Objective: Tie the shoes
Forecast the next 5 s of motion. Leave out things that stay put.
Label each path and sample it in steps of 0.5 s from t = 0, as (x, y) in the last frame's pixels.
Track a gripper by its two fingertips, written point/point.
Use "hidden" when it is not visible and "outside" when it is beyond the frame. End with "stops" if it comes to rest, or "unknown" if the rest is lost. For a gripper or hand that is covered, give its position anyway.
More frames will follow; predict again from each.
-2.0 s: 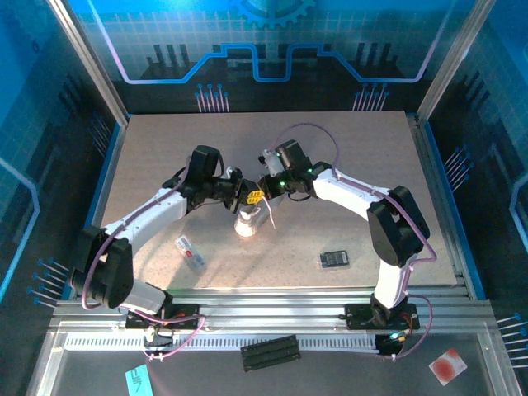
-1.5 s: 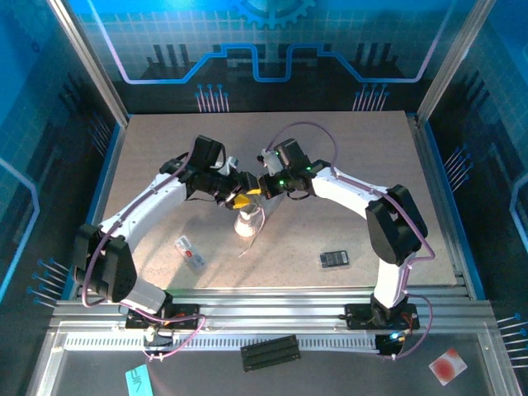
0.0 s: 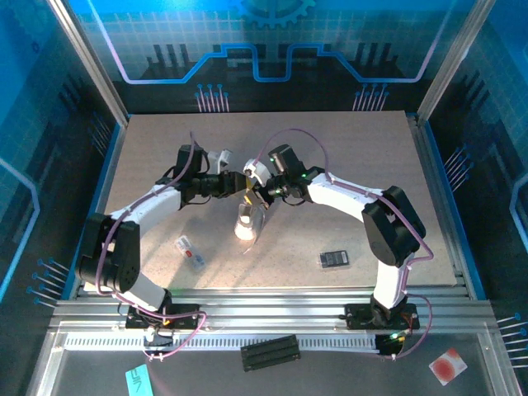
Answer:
robot's left gripper: (246, 186)/(251, 184) (242, 189)/(242, 189) (238, 187)/(238, 187) (237, 192)/(237, 192) (235, 192)/(235, 193) (229, 193)/(229, 193) (229, 197)/(229, 197) stops
robot's right gripper: (246, 197)/(246, 197) (246, 198)/(252, 189) (253, 187)/(258, 183) (248, 197)/(252, 192) (246, 201)/(248, 199) (253, 199)/(253, 199) (258, 196)/(258, 196) (260, 193)/(264, 190) (255, 189)/(257, 180) (248, 196)/(248, 187) (248, 198)/(248, 198)

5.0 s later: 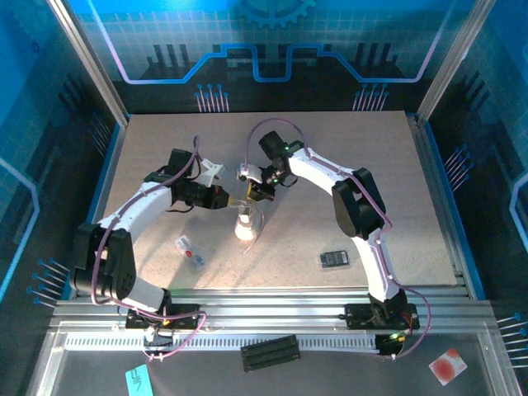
robot's left gripper: (230, 201)/(230, 201) (226, 206)/(226, 206) (223, 207)/(229, 208) (230, 177)/(237, 183) (253, 184)/(257, 191) (247, 201)/(254, 205) (251, 202)/(258, 204) (254, 206)/(255, 206) stops
robot's right gripper: (248, 198)/(248, 198) (255, 194)/(255, 194) (257, 197)/(257, 197) (260, 198)/(260, 198) (262, 198)/(262, 198) (262, 198)/(262, 198) (262, 198)/(262, 198) (263, 198)/(263, 198) (277, 202)/(282, 197) (268, 211)/(272, 204) (268, 211)/(268, 210)

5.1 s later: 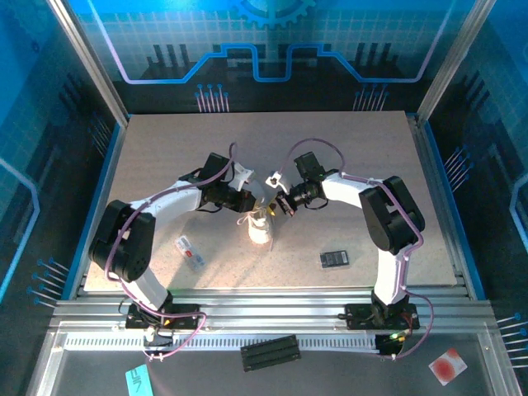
robot's left gripper: (255, 205)/(255, 205) (257, 205)/(257, 205) (258, 206)/(258, 206) (258, 206)/(258, 206) (256, 205)/(259, 207) (247, 193)/(253, 196) (247, 198)/(253, 198) (251, 200)/(253, 200) (257, 201)/(257, 201) (260, 200)/(260, 200) (262, 204)/(262, 204)

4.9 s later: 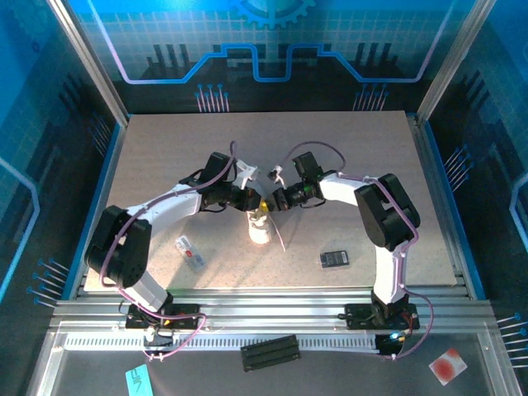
robot's left gripper: (262, 202)/(262, 202) (258, 204)/(264, 207) (245, 192)/(252, 193) (251, 205)/(253, 205) (254, 205)/(256, 204) (254, 204)/(257, 203) (253, 205)/(257, 203) (256, 202)/(256, 202) (254, 201)/(254, 201) stops
robot's right gripper: (262, 209)/(262, 209) (261, 207)/(261, 207) (261, 207)/(261, 207) (261, 208)/(261, 208) (259, 209)/(259, 209) (259, 208)/(259, 208) (258, 206)/(258, 206) (258, 207)/(258, 207) (260, 207)/(263, 205) (263, 193)/(266, 190) (255, 188)/(258, 186)

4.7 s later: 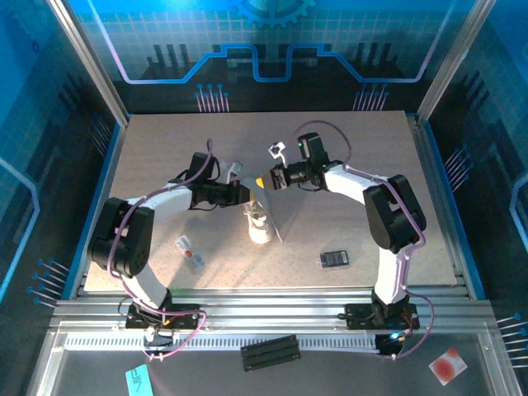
robot's right gripper: (258, 182)/(261, 180) (256, 195)/(259, 193) (260, 204)/(263, 203) (258, 198)/(262, 195) (254, 196)/(258, 194) (253, 197)/(256, 195) (253, 200)/(254, 198) (255, 203)/(255, 203) stops

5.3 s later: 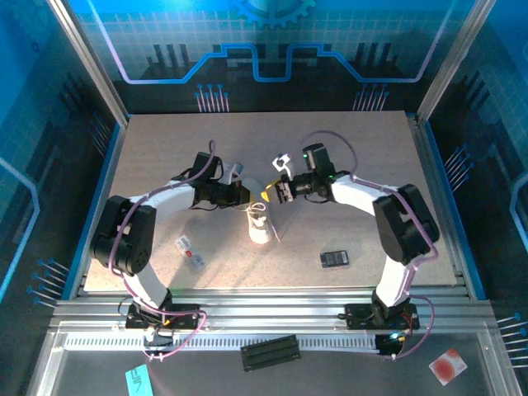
robot's left gripper: (252, 200)/(252, 200) (253, 199)/(253, 199) (252, 198)/(252, 198) (240, 200)/(240, 200) (232, 219)/(232, 219) (229, 219)/(229, 219) (222, 212)/(232, 210) (252, 199)/(259, 200) (252, 202)/(259, 204) (250, 193)/(257, 193) (255, 201)/(260, 200)
robot's right gripper: (263, 195)/(267, 190) (259, 210)/(265, 203) (260, 205)/(260, 205) (274, 202)/(274, 202) (277, 208)/(277, 208) (281, 212)/(281, 212) (297, 199)/(306, 200) (283, 206)/(290, 207) (279, 209)/(288, 204) (284, 201)/(292, 193) (282, 206)/(284, 194)

